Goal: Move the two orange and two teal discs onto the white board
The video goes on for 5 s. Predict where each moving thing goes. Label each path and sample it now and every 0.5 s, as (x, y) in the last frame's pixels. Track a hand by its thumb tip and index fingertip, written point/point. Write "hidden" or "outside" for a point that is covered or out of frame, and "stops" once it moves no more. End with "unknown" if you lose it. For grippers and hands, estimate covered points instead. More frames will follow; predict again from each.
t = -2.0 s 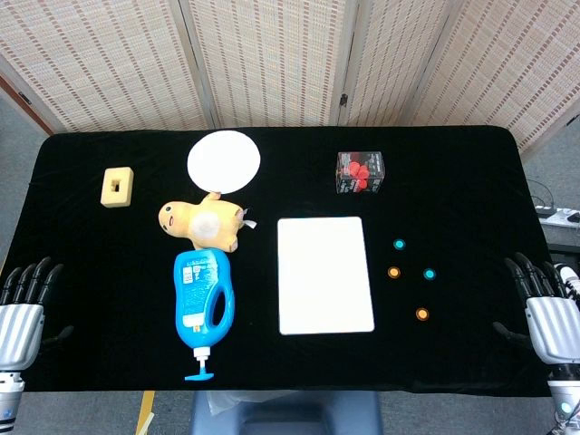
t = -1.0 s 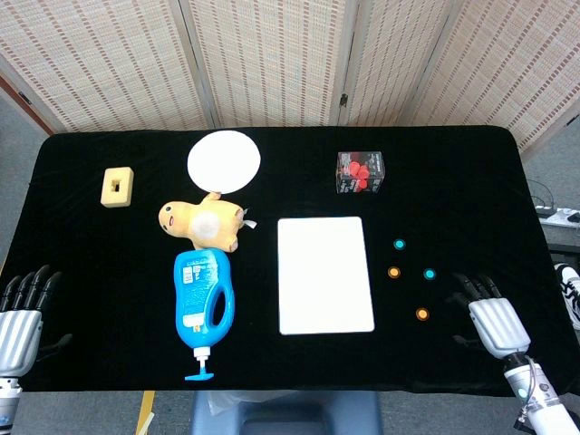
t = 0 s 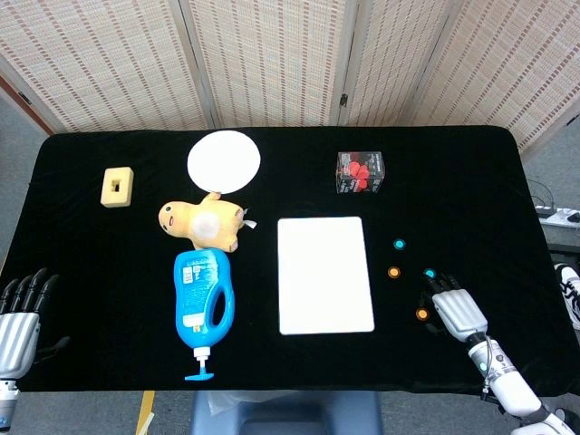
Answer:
orange disc: (422, 314) (422, 314) (418, 313) (395, 308) (339, 305) (320, 312) stops
right robot hand: (428, 325)/(420, 304) (426, 322)/(421, 307) (423, 321)/(417, 306) (400, 315)/(394, 300) (345, 310)/(334, 296) (328, 315)/(312, 297) (369, 286)/(353, 257) (387, 279)/(377, 256) (395, 281)/(388, 262) stops

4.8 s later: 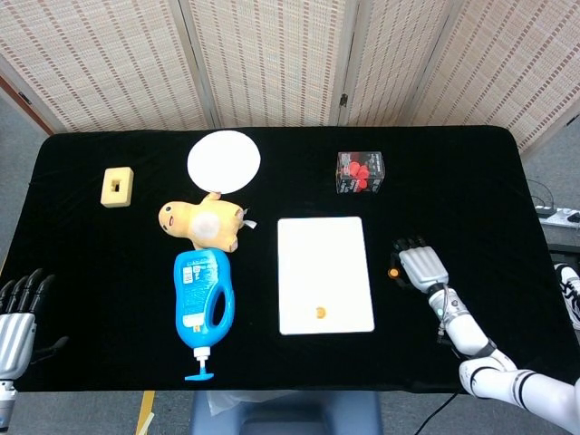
orange disc: (393, 273) (390, 272) (347, 304) (340, 311) stops
teal disc: hidden hidden (430, 274) (430, 274) (430, 274) hidden (430, 274) (430, 274) (430, 274) (428, 273) (410, 274)
right robot hand: (397, 279)/(391, 266) (394, 279)/(388, 265) (353, 311)/(343, 296) (347, 318)/(335, 304) (344, 318)/(327, 297) (396, 287)/(383, 262) (432, 284)/(425, 262) (433, 283)/(428, 265) (430, 281)/(426, 266) (428, 281)/(425, 266) (411, 281)/(407, 267)

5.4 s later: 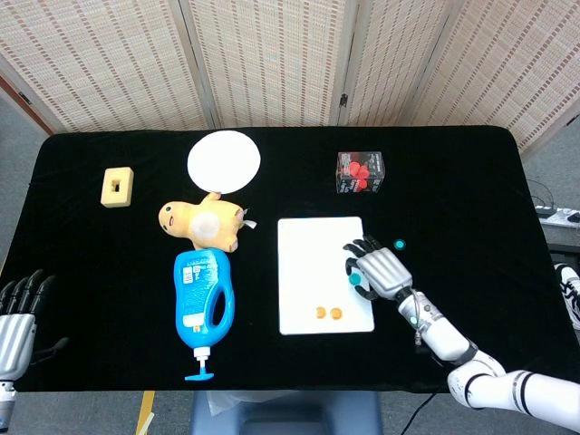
teal disc: (355, 279) (321, 282) stops
teal disc: (399, 244) (399, 244) (399, 244) (399, 244) (399, 244) (399, 244) (399, 244) (399, 245) (395, 247) (372, 261) (344, 277)
right robot hand: (357, 287)/(349, 272) (323, 290)/(314, 276) (323, 285)/(312, 268) (344, 270)/(329, 240) (390, 256)/(384, 237) (400, 253)/(396, 237) (401, 252)/(398, 237) (401, 251)/(398, 239) (398, 254)/(394, 241) (376, 269)/(370, 254) (348, 285)/(339, 271)

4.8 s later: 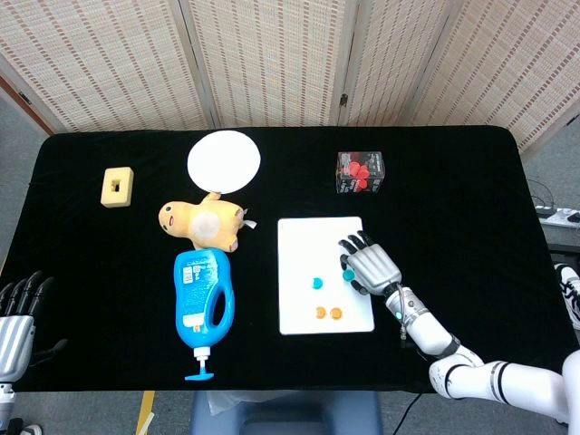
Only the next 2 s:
teal disc: (349, 275) (336, 282) stops
right robot hand: (353, 283)/(344, 268) (341, 289)/(332, 275) (337, 289)/(328, 275) (346, 278)/(332, 255) (422, 278)/(418, 235)

